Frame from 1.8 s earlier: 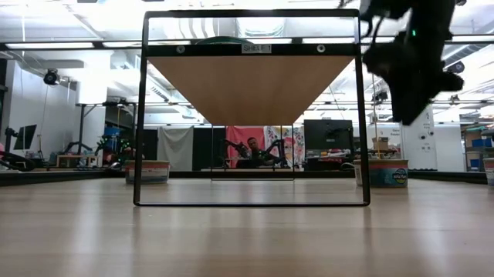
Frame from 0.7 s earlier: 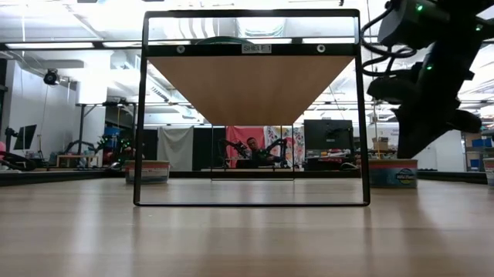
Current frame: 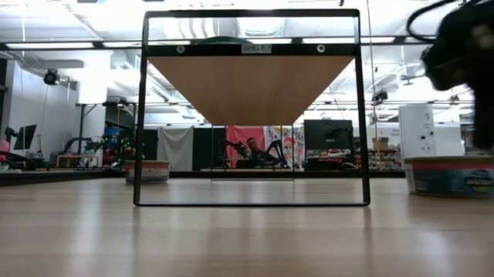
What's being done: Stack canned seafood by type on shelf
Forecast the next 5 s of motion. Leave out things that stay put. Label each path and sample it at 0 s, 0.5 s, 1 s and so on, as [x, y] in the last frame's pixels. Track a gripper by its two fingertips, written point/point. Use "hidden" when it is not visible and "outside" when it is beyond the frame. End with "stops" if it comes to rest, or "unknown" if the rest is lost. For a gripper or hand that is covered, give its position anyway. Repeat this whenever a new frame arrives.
blue Wild Planet can: [452, 177] [453, 177] [453, 177] [453, 177] [452, 163] [437, 156] [438, 158] [440, 158] [439, 158] [439, 158] [454, 137]
robot's right gripper: [482, 163]/[482, 164] [455, 110]/[455, 110] [444, 151]/[445, 151] [449, 148]/[449, 148] [465, 178]/[465, 178] [461, 146]/[461, 147] [464, 115]/[464, 115] [451, 85]/[445, 86] [465, 102]/[409, 111] [473, 167]/[414, 164] [483, 146]/[447, 152]

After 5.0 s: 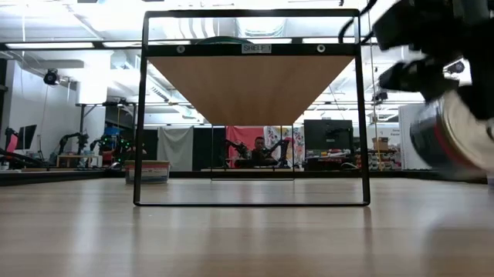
blue Wild Planet can: [455, 135] [389, 8] [293, 7] [281, 29] [281, 44] [283, 50] stops
robot's right gripper: [484, 138]/[448, 145] outside/[388, 24] [293, 7]/[299, 27] [279, 29]/[285, 48] [282, 50]/[290, 67] [280, 62]/[288, 77] [277, 58]/[291, 83] [274, 49]/[289, 76] [275, 49]/[289, 75] [273, 51]/[288, 77] [274, 54]/[289, 79]

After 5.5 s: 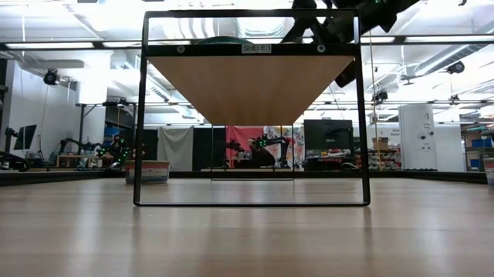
robot's right gripper: [276, 58]/[293, 84] [275, 59]/[292, 85] [275, 62]/[292, 88] [275, 63]/[291, 88] [282, 54]/[296, 78] [301, 18]/[309, 43] outside/[320, 12] outside [445, 23]/[446, 24] outside outside

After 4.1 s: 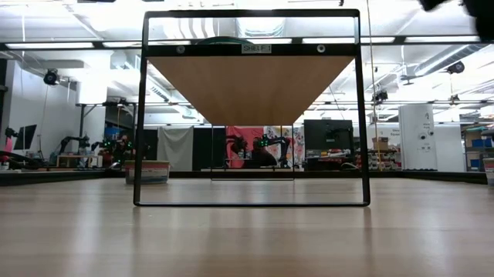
robot's right gripper: [484, 41]/[484, 41] outside outside outside outside outside outside outside outside outside outside

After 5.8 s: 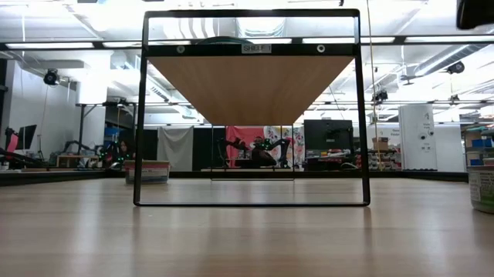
green Bumble Bee tuna can: [491, 189] [491, 189] [490, 191] [487, 196] [459, 200] [412, 203] [366, 207] [325, 207] [286, 207] [246, 206] [241, 206]
robot's left gripper: outside outside outside outside outside outside outside outside [78, 17]/[78, 17] [129, 84]/[129, 84] [187, 106]/[187, 106]
robot's right gripper: outside outside outside outside outside outside outside [402, 195]/[403, 195] [378, 116]/[378, 117] [288, 154]/[288, 155] [315, 189]/[315, 189]

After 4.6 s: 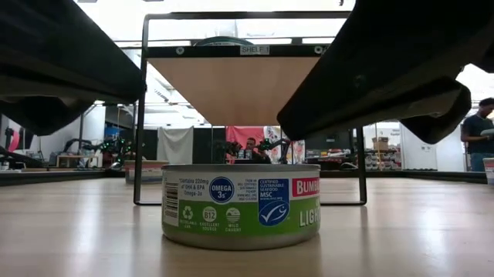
green Bumble Bee tuna can: [241, 206] [241, 206] [241, 206] [241, 206] [234, 206] [255, 208] [257, 210] [252, 212] stops
robot's left gripper: [142, 92]/[142, 92] [186, 105]/[186, 105] [180, 107]/[180, 107] [177, 116]/[177, 116] [140, 112]/[140, 112] [130, 108]/[130, 108] [133, 97]/[133, 97] [151, 102]/[151, 102] [176, 140]/[176, 140] [187, 154]/[187, 154] [186, 163]/[186, 163]
robot's right gripper: [289, 158]/[289, 159] [359, 195]/[359, 195] [421, 172]/[421, 172] [282, 161]/[282, 161] [291, 194]/[291, 194] [317, 202]/[317, 202] [305, 196]/[305, 196] [302, 195]/[302, 195] [345, 171]/[345, 171] [395, 161]/[395, 161] [337, 140]/[371, 180]

